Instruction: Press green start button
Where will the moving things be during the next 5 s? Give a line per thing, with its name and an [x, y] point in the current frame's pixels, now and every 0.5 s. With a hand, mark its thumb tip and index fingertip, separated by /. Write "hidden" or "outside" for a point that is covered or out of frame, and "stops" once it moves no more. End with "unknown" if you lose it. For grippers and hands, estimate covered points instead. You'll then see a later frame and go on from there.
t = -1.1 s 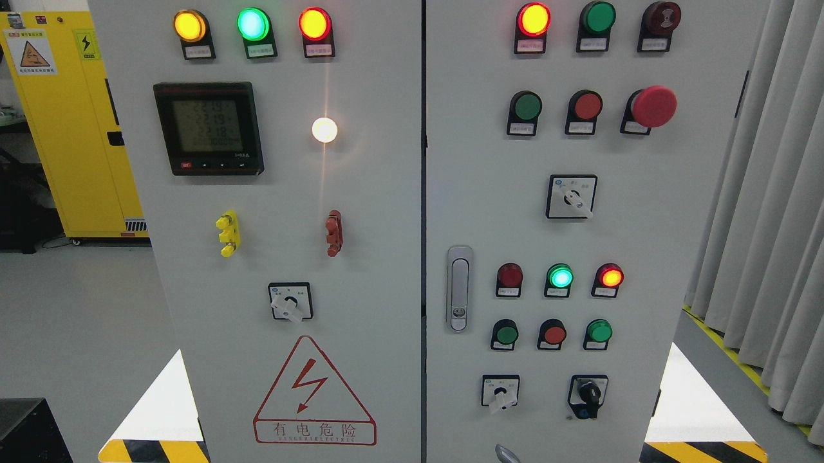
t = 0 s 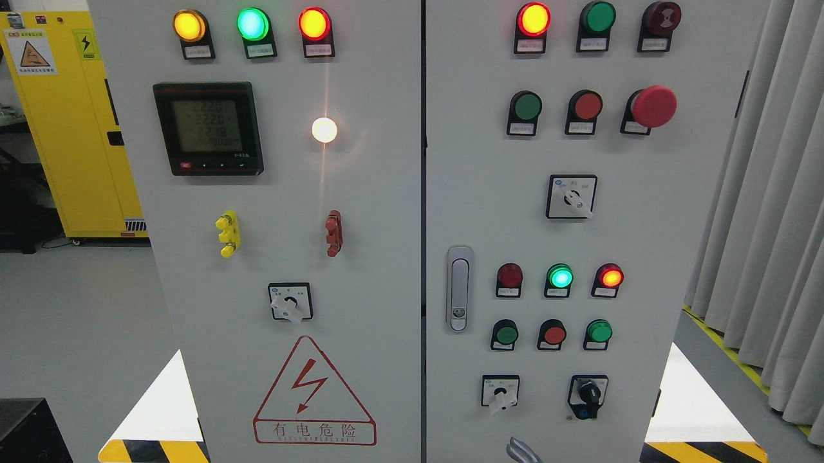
gray robot hand: [505, 462]/[510, 439] [509, 462]/[500, 414] [513, 440]/[505, 384] [518, 417]/[511, 354] [518, 407]/[510, 344] [516, 403]/[509, 341] [515, 400]/[506, 338] [514, 401]/[505, 338] [513, 401]/[504, 338] [517, 394]/[509, 331] [508, 403]/[504, 339]

